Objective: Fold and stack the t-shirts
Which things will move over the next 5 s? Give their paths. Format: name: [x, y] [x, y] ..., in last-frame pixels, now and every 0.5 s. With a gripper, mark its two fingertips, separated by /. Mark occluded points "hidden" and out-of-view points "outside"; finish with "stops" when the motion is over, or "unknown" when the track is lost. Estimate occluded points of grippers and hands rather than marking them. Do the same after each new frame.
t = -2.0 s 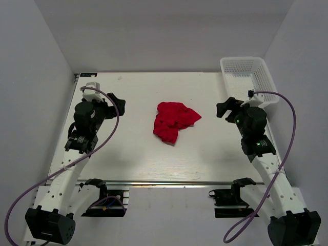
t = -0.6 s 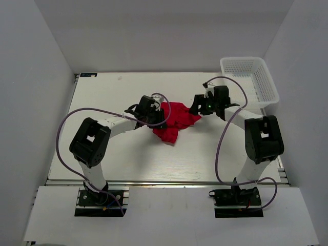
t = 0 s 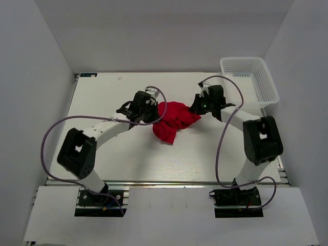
red t-shirt: [173, 119] [170, 108] [172, 97] [174, 113] [156, 132] [155, 127] [153, 126] [145, 113] [143, 112] stops
robot's left gripper: [160, 120]/[160, 120] [133, 98]/[133, 98] [107, 87]/[107, 87] [117, 82]/[117, 82] [117, 99]/[133, 99] [127, 115]/[143, 114] [126, 136]/[141, 133] [117, 112]/[131, 109] [119, 126]/[134, 123] [128, 156]/[143, 154] [131, 157]/[137, 156]
robot's right gripper: [189, 110]/[189, 110] [217, 83]/[217, 83] [255, 62]/[255, 62] [261, 65]/[261, 65] [205, 109]/[215, 111] [201, 109]/[216, 109] [199, 123]/[214, 119] [194, 127]/[208, 123] [185, 129]/[198, 123] [184, 133]/[192, 130] [187, 130]/[187, 130]

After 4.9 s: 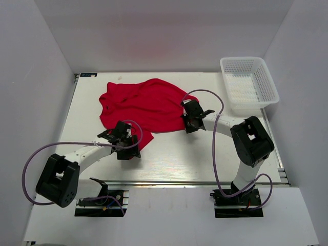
red t-shirt: [143, 112] [143, 111] [151, 106] [159, 102] [137, 105] [141, 118] [145, 131] [148, 141] [161, 142] [161, 138] [161, 134]
robot's left gripper: [129, 158]/[140, 156] [128, 150]/[128, 150] [120, 119]/[120, 119] [90, 72]/[90, 72] [46, 44]/[46, 44] [31, 59]/[31, 59] [33, 74]/[33, 74] [58, 70]/[58, 70] [109, 78]/[109, 78] [123, 84]/[123, 84] [121, 76]/[121, 76]
robot's right gripper: [187, 130]/[187, 130] [188, 121]/[188, 121] [201, 107]/[201, 107] [229, 68]/[229, 68] [260, 56]/[260, 56] [271, 74]/[271, 74] [279, 93]/[279, 93] [264, 88]/[264, 88] [226, 94]/[226, 94] [217, 95]/[217, 95] [215, 86]/[215, 86]

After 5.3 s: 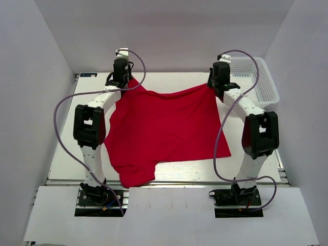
red t-shirt: [162, 130] [163, 126] [163, 126] [163, 126] [163, 125] [161, 121] stops
robot's left gripper: [125, 72]/[125, 72] [122, 71]/[135, 71] [112, 95]/[128, 92] [116, 129]/[131, 126] [113, 127]/[127, 122] [115, 121]/[128, 116] [119, 135]/[132, 130] [120, 173]/[134, 166] [125, 174]/[135, 169] [127, 171]/[128, 170] [127, 169]/[127, 169]
robot's right gripper: [212, 81]/[212, 81] [201, 74]/[215, 76] [195, 98]/[208, 99] [198, 129]/[211, 132] [199, 132]/[211, 137] [197, 127]/[209, 132] [205, 129]/[218, 134] [206, 135]/[219, 141] [206, 134]/[219, 140] [207, 135]/[220, 140] [211, 137]/[224, 143]

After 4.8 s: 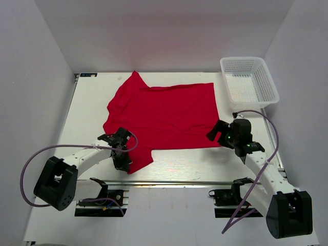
red t-shirt: [160, 121] [160, 121] [160, 120] [161, 121] [163, 121] [164, 117] [164, 112] [163, 108] [163, 107] stops
robot's left gripper: [128, 170]/[128, 170] [129, 168]/[129, 168] [130, 162]/[130, 162] [132, 163]/[132, 163] [135, 164]/[135, 164] [139, 132]/[139, 132] [132, 110]/[132, 110] [127, 99]/[127, 99] [126, 99]/[126, 99] [123, 95]/[135, 92] [119, 101]/[134, 97]
robot's right gripper: [207, 135]/[220, 140] [216, 142]/[228, 148] [220, 144]/[225, 147] [222, 147]/[222, 147] [220, 154]/[220, 154] [220, 140]/[220, 140] [220, 122]/[220, 122] [218, 109]/[218, 109] [217, 103]/[217, 103] [214, 100]/[220, 101] [199, 103]/[213, 104]

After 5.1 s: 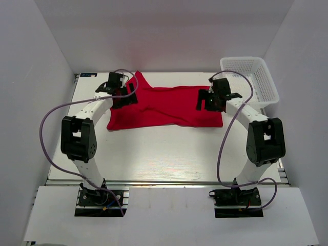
red t-shirt: [162, 105] [160, 110] [158, 117] [159, 125] stops
robot's left gripper: [122, 107]/[137, 103] [126, 124]/[139, 120] [116, 140]/[131, 134] [110, 148]/[125, 141] [127, 134]/[141, 131] [135, 129]/[141, 129] [138, 129]/[138, 129] [145, 117]/[145, 117] [143, 107]/[149, 111] [134, 119]/[149, 122] [136, 120]/[151, 122]
robot's right gripper: [197, 108]/[211, 109] [201, 119]/[214, 123] [203, 128]/[215, 132] [204, 145]/[218, 148] [205, 135]/[219, 138] [205, 134]/[218, 138] [206, 133]/[220, 137] [206, 134]/[219, 137] [204, 135]/[218, 137] stops

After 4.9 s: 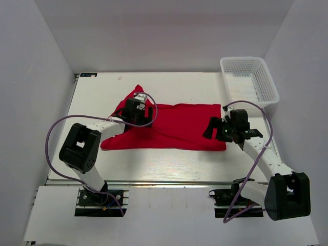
robot's left gripper: [137, 120]/[151, 122] [135, 122]/[149, 123] [136, 113]/[151, 114] [138, 103]/[152, 105] [129, 83]/[143, 82] [134, 85]/[147, 84] [138, 86]/[138, 86] [136, 87]/[136, 87] [135, 87]/[135, 87] [131, 90]/[131, 90] [118, 105]/[118, 105]
robot's right gripper: [203, 135]/[216, 137] [204, 135]/[217, 137] [204, 134]/[218, 136] [205, 130]/[219, 132] [205, 111]/[219, 113] [205, 112]/[219, 115] [204, 100]/[217, 105] [207, 99]/[220, 105] [211, 103]/[216, 105] [216, 108]/[216, 108] [222, 109]/[222, 109]

